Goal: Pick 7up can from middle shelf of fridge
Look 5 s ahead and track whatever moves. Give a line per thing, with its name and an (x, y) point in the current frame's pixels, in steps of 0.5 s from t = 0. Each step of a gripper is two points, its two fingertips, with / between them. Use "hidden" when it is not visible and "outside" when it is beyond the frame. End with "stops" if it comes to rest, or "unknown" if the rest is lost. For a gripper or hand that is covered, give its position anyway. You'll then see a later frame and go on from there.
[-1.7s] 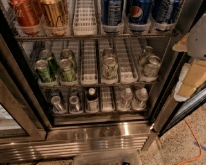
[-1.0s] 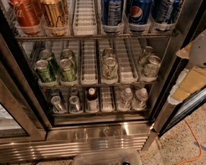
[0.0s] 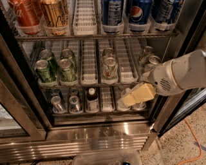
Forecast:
robot gripper with yellow fingers: (119, 104)/(143, 76) (109, 108)/(136, 83) (108, 110)/(137, 88) (112, 112)/(141, 92) (114, 112)/(143, 94) (114, 111)/(143, 93) (114, 107)/(144, 91) (116, 100)/(144, 90) (122, 96)/(149, 91) (128, 93)/(155, 91) (130, 89)/(158, 89)

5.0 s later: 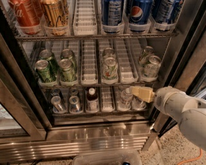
robot gripper with yellow fingers: (130, 89)/(158, 89) (126, 87)/(155, 86) (120, 88)/(152, 87) (115, 89)/(151, 88) (118, 87)/(154, 88) (119, 86)/(156, 87) (117, 85)/(154, 85) (115, 85)/(153, 84) (116, 84)/(155, 83) (119, 83)/(159, 83) (120, 82)/(160, 84)

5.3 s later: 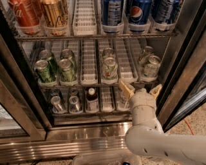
robot gripper with yellow fingers: (120, 81)/(161, 85) (121, 80)/(162, 85) (123, 80)/(164, 85) (125, 79)/(166, 84) (128, 78)/(166, 82) (131, 75)/(165, 80) (134, 73)/(163, 78) (133, 72)/(162, 77) (133, 71)/(159, 75) (135, 68)/(159, 73) (136, 66)/(159, 71)

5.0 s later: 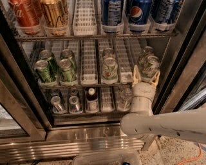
white and green 7up can: (150, 68) (150, 68) (150, 67) (150, 67) (149, 66) (150, 66) (151, 63) (154, 62) (156, 60) stops
robot gripper with yellow fingers: (136, 66)/(159, 71) (136, 65)/(159, 70) (138, 64)/(160, 68) (140, 63)/(160, 67) (140, 63)/(159, 66) (140, 62)/(160, 66) (141, 60)/(162, 65) (143, 58)/(164, 63) (145, 55)/(166, 61) (145, 55)/(167, 62) (143, 55)/(165, 62)

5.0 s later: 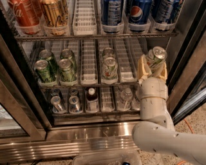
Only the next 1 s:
white and green 7up can: (155, 60) (152, 61) (150, 63)
robot gripper with yellow fingers: (143, 55)/(165, 62) (140, 57)/(162, 64) (136, 60)/(159, 67)

